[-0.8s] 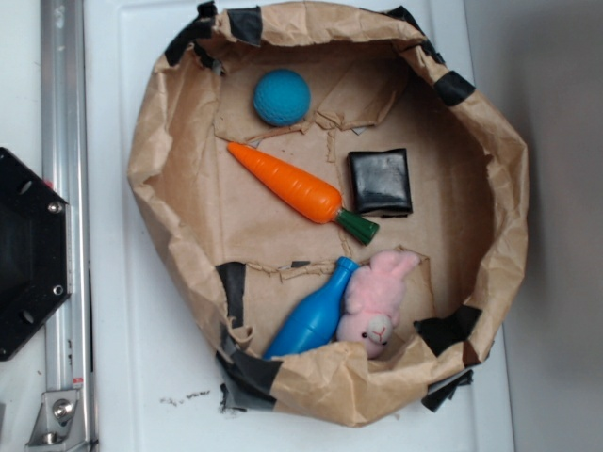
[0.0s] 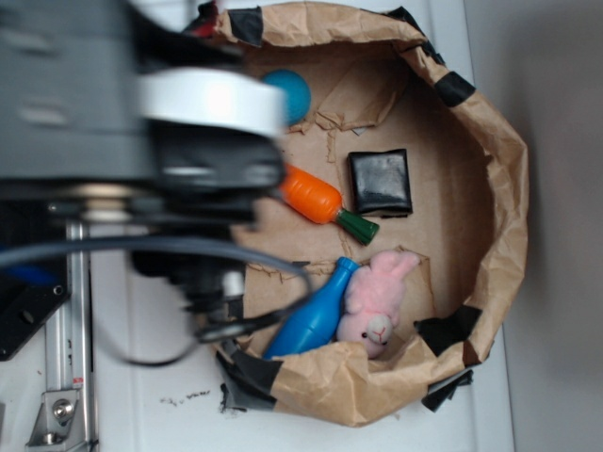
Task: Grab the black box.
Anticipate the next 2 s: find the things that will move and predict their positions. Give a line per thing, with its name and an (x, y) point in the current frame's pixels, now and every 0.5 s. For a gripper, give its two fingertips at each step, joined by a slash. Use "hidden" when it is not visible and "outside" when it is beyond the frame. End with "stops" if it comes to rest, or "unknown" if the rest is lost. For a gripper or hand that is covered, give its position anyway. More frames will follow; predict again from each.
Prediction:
orange toy carrot: (301, 192) (301, 192) (271, 187) (243, 185) (241, 186)
blue toy bottle: (311, 318) (311, 317) (305, 315) (305, 312) (293, 314)
pink plush bunny: (375, 303) (373, 302) (365, 303) (365, 300) (355, 306)
blue dimpled ball: (282, 97) hidden hidden hidden (267, 94)
black robot gripper: (193, 99)/(193, 221) (365, 108)/(365, 210) (365, 120)/(365, 207) (370, 117)/(370, 200) (325, 122)/(325, 202)

